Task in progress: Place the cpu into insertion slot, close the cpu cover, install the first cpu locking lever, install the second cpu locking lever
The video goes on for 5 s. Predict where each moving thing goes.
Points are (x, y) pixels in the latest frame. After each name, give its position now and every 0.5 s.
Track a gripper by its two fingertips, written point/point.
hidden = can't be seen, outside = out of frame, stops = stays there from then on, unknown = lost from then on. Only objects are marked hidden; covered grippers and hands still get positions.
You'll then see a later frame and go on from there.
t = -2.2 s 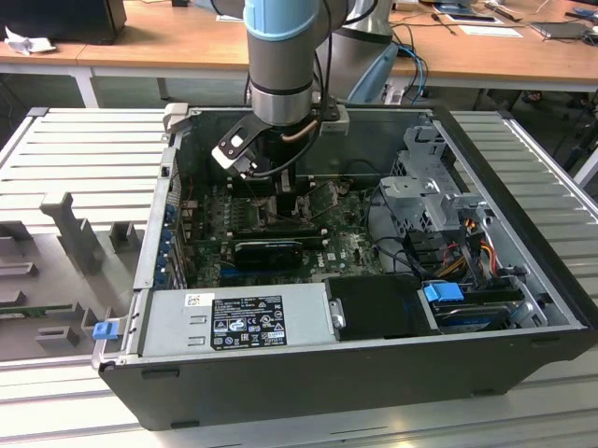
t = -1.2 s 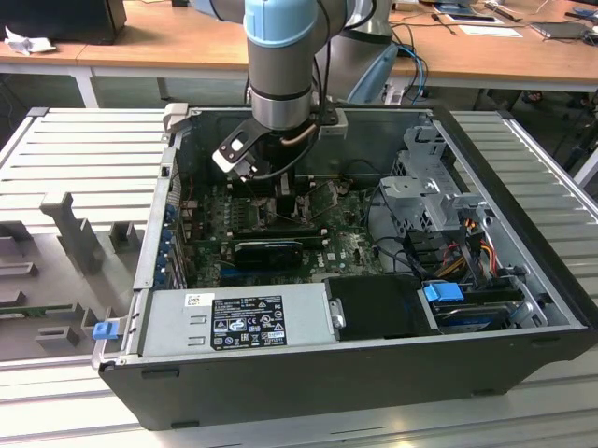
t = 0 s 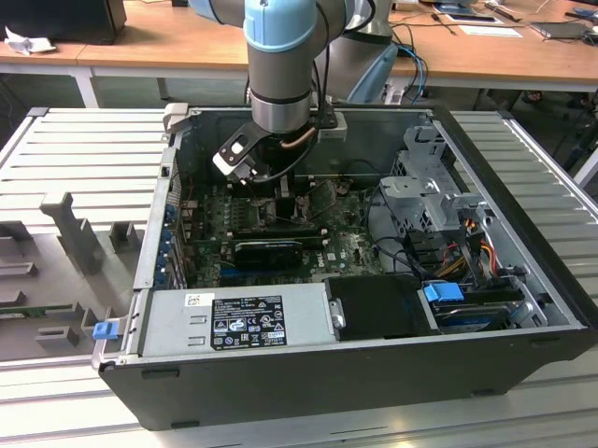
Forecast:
gripper: (283, 223)/(282, 204) (283, 224)/(281, 201) (284, 221)/(282, 199) (283, 216)/(282, 203) (283, 208)/(283, 208) (283, 206)/(283, 206) (283, 204)/(283, 203) (287, 204)/(286, 204) (287, 203)/(287, 203) (290, 199)/(290, 199) (291, 197)/(291, 197)

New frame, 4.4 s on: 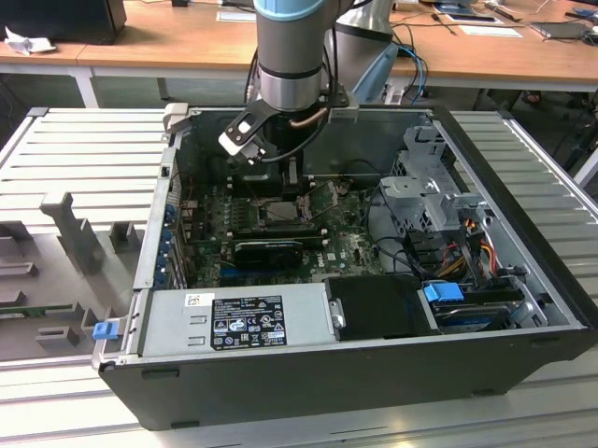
gripper: (289, 201)/(289, 201) (290, 197)/(290, 197) (293, 197)/(293, 196) (296, 195)/(296, 195) (297, 194)/(297, 194) (299, 193)/(299, 193) (301, 190)/(301, 190) (302, 188)/(302, 188) (304, 186)/(304, 186) (305, 183)/(305, 183) (307, 181)/(307, 181)

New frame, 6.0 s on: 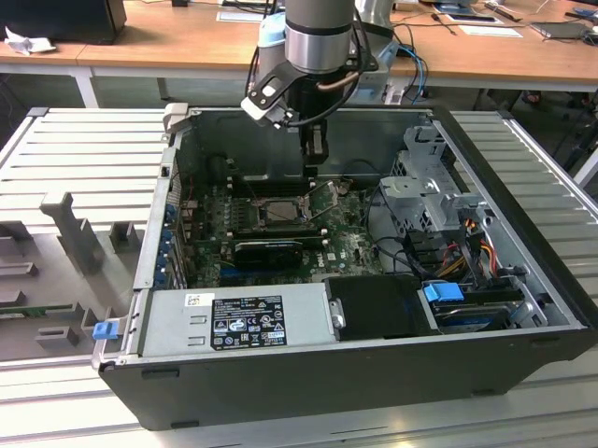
gripper: (310, 177)/(310, 177) (316, 177)/(316, 176) (322, 177)/(322, 176) (325, 177)/(325, 177) (327, 178)/(327, 177) (326, 181)/(326, 181) (335, 185)/(335, 185) (337, 187)/(337, 187) (344, 188)/(343, 188) stops

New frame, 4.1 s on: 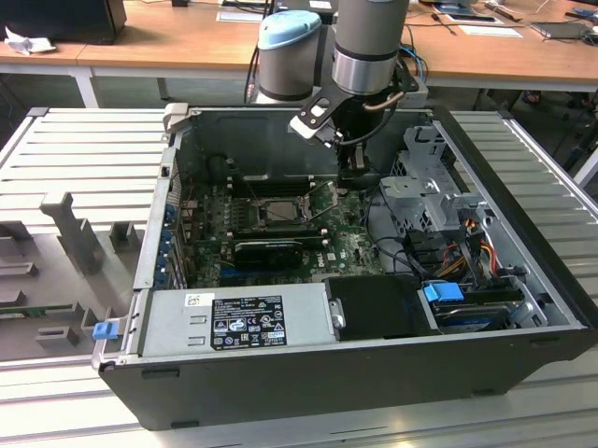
gripper: (345, 189)/(345, 188) (347, 192)/(347, 192) (342, 193)/(342, 192) (340, 193)/(340, 192) (340, 193)/(340, 192) (340, 193)/(339, 193) (338, 193)/(338, 193) (338, 193)/(338, 193) (336, 193)/(336, 193) stops

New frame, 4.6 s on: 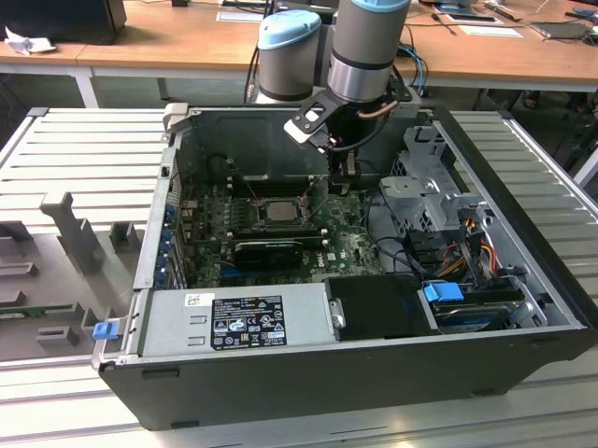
metal CPU cover frame: (315, 198) (314, 198) (313, 197) (313, 197) (312, 197) (312, 197) (311, 196) (311, 196) (309, 196) (306, 195) (303, 196)
gripper: (333, 194)/(333, 193) (332, 194)/(332, 193) (331, 194)/(331, 193) (330, 194)/(330, 193) (330, 194)/(330, 193) (329, 194)/(329, 193) (328, 194)/(328, 193) (328, 194)/(328, 193) (326, 194)/(326, 194) (322, 196)/(321, 196) (315, 197)/(315, 196)

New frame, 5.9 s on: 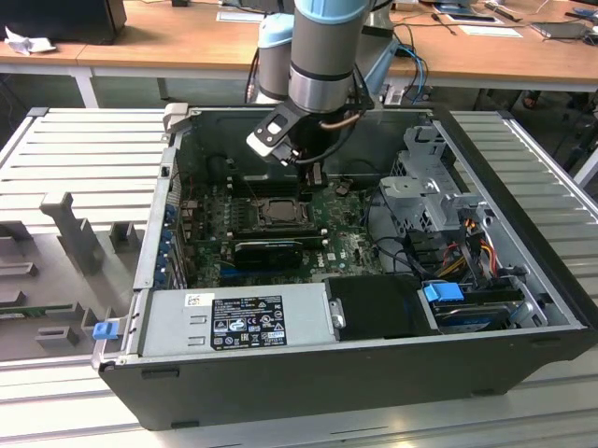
gripper: (304, 202)/(304, 201) (300, 205)/(300, 205) (292, 205)/(292, 205) (288, 205)/(288, 205) (285, 205)/(285, 205) (283, 205)/(283, 205) (283, 204)/(283, 203) (283, 202)/(283, 202) stops

